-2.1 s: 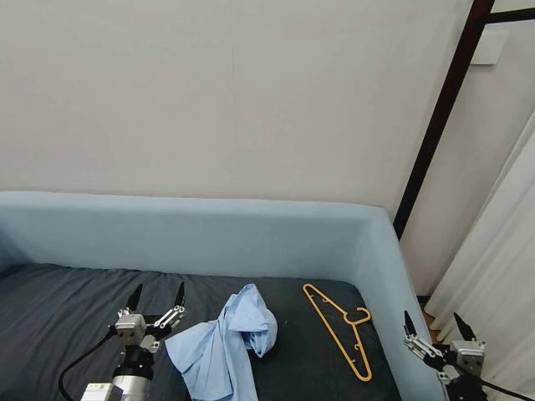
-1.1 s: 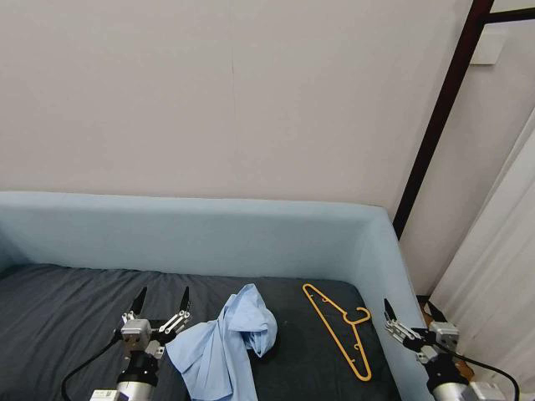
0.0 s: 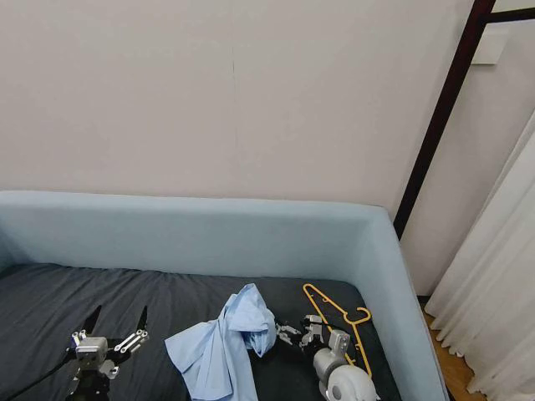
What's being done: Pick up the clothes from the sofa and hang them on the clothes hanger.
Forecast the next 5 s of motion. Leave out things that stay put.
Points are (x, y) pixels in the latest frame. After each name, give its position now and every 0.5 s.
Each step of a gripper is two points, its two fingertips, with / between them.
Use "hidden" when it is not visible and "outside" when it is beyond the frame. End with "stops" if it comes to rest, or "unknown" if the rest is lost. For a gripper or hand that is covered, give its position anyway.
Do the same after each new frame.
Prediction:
light blue shirt: (224, 347) (224, 347) (224, 347) (224, 346) (250, 331) (276, 315) (299, 281) (325, 240) (322, 234) (300, 252) (287, 274)
robot's left gripper: (101, 309)/(143, 308) (100, 310)/(143, 307) (104, 308)/(146, 305) (114, 304)/(155, 301) (113, 302)/(153, 298) (125, 299)/(164, 295) (124, 295)/(163, 292) (118, 291)/(159, 287) (115, 291)/(156, 286) (114, 291)/(154, 285) (113, 298)/(153, 292)
robot's right gripper: (301, 323)/(278, 319) (292, 333)/(268, 338) (277, 336)/(266, 338) (273, 333)/(273, 333) (287, 274)/(287, 274) (311, 210)/(311, 210) (351, 153)/(350, 153) (363, 100)/(363, 100) (355, 90)/(355, 90) (322, 74)/(322, 74) (285, 345)/(285, 345)

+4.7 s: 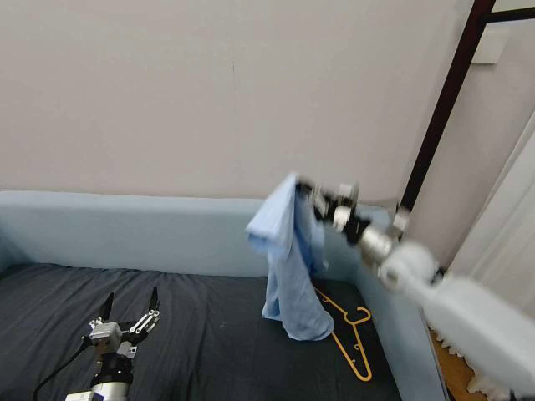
light blue shirt: (291, 259) (284, 284) (278, 309) (273, 329) (273, 329) (273, 329) (271, 328) (269, 326) (282, 319) (301, 243) (298, 272)
robot's left gripper: (113, 296)/(153, 290) (115, 296)/(154, 290) (114, 294)/(152, 289) (100, 304)/(140, 301) (98, 305)/(138, 301) (98, 305)/(138, 301) (100, 305)/(140, 301) (98, 307)/(138, 302) (101, 303)/(140, 298) (101, 297)/(142, 292) (99, 302)/(141, 296)
robot's right gripper: (294, 181)/(294, 181) (290, 386)/(290, 386) outside (318, 331)/(298, 328) (309, 346)/(290, 337) (299, 348)/(282, 338) (293, 337)/(286, 334) (292, 321)/(292, 321) (296, 263)/(295, 263) (308, 180)/(308, 180) (305, 213)/(305, 213)

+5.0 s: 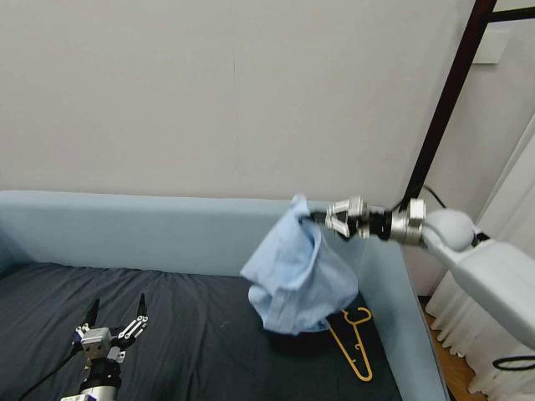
light blue shirt: (298, 272) (309, 346) (309, 343) (310, 343) (311, 343) (311, 343) (311, 343) (315, 327) (319, 310) (312, 283) (299, 248)
robot's left gripper: (99, 302)/(141, 296) (102, 309)/(144, 304) (103, 310)/(145, 304) (111, 306)/(152, 301) (106, 304)/(146, 299) (107, 302)/(146, 297) (108, 303)/(147, 298) (107, 302)/(147, 297) (109, 300)/(149, 295) (115, 292)/(154, 286) (130, 276)/(164, 269)
robot's right gripper: (305, 213)/(305, 213) (306, 337)/(306, 337) (313, 296)/(309, 301) (339, 328)/(315, 325) (319, 360)/(289, 345) (325, 379)/(298, 358) (330, 371)/(312, 357) (333, 360)/(330, 359) (346, 285)/(346, 285) (331, 194)/(330, 194) (319, 96)/(319, 96)

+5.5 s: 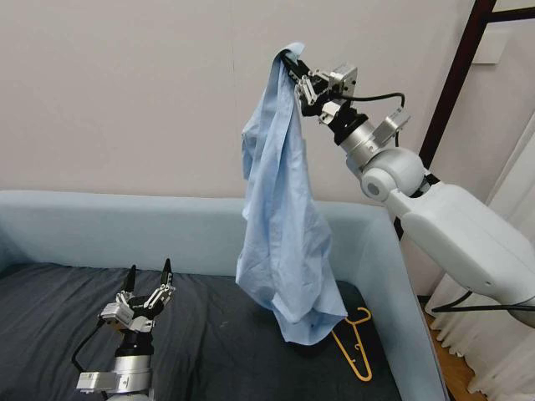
light blue shirt: (285, 214) (269, 245) (257, 265) (254, 267) (255, 268) (257, 268) (259, 271) (227, 255) (198, 226) (217, 277) (237, 284)
robot's left gripper: (135, 268)/(166, 261) (158, 288)/(187, 284) (176, 281)/(203, 278) (202, 279)/(228, 277) (212, 275)/(233, 275) (219, 278)/(226, 277) (211, 271)/(211, 271) (141, 167)/(141, 167) (82, 47)/(83, 47) (162, 179)/(162, 179) (192, 222)/(192, 222)
robot's right gripper: (286, 58)/(285, 58) (266, 150)/(266, 150) (231, 156)/(230, 156) (232, 156)/(232, 156) (236, 159)/(236, 159) (243, 156)/(243, 156) (253, 158)/(253, 158) (291, 150)/(291, 150) (301, 119)/(301, 119) (300, 218)/(300, 218) (314, 189)/(314, 189)

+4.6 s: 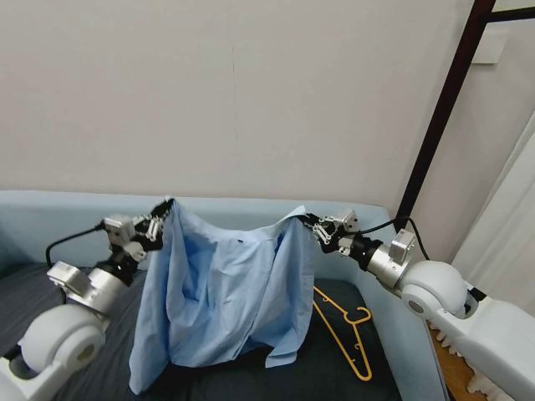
light blue shirt: (223, 291) (241, 282) (239, 255) (234, 270) (242, 267) (245, 307) (232, 320) (231, 325) stops
orange clothes hanger: (340, 330) (340, 330) (340, 330) (340, 330) (340, 330) (340, 330) (340, 330) (340, 330) (340, 330) (341, 330) (342, 290)
robot's left gripper: (168, 196)/(168, 196) (194, 212)/(194, 212) (167, 167)/(167, 167) (165, 163)/(165, 163) (161, 178)/(161, 178) (179, 230)/(179, 230) (181, 236)/(181, 236) stops
robot's right gripper: (299, 216)/(299, 216) (319, 185)/(319, 185) (328, 157)/(328, 157) (317, 183)/(317, 183) (323, 176)/(323, 176) (309, 245)/(307, 246) (347, 295)/(332, 298) (361, 317)/(338, 321) (370, 326)/(350, 329) (362, 333)/(355, 334) (365, 304)/(363, 305)

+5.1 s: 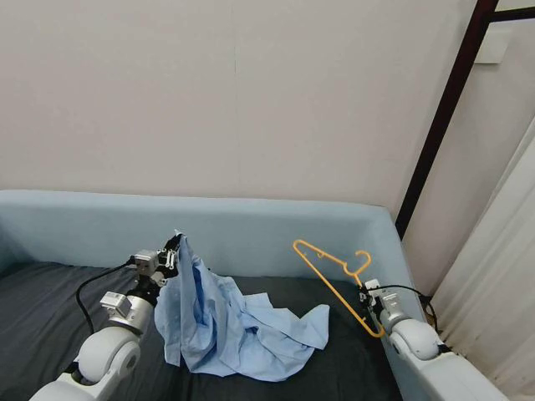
light blue shirt: (231, 325) (232, 322) (232, 322) (235, 318) (239, 315) (246, 315) (229, 297) (224, 267) (236, 239) (232, 243) (225, 250)
orange clothes hanger: (343, 282) (283, 312) (260, 309) (237, 283) (249, 270) (262, 262) (241, 247) (243, 214) (249, 178) (250, 185) (247, 194)
robot's left gripper: (178, 235)/(178, 235) (177, 225)/(177, 225) (184, 232)/(185, 232) (213, 245)/(213, 245) (209, 245)/(209, 245) (211, 247)/(211, 247) (242, 265)/(243, 265) (230, 253)/(230, 253) (229, 228)/(229, 228) (232, 233)/(232, 233) (232, 225)/(232, 225)
robot's right gripper: (361, 284)/(359, 284) (315, 307)/(314, 309) (291, 304)/(290, 306) (260, 280)/(259, 281) (270, 264)/(269, 265) (288, 265)/(286, 266) (261, 257)/(260, 258) (275, 216)/(274, 217) (283, 184)/(282, 185) (280, 190)/(279, 191) (276, 196)/(275, 198)

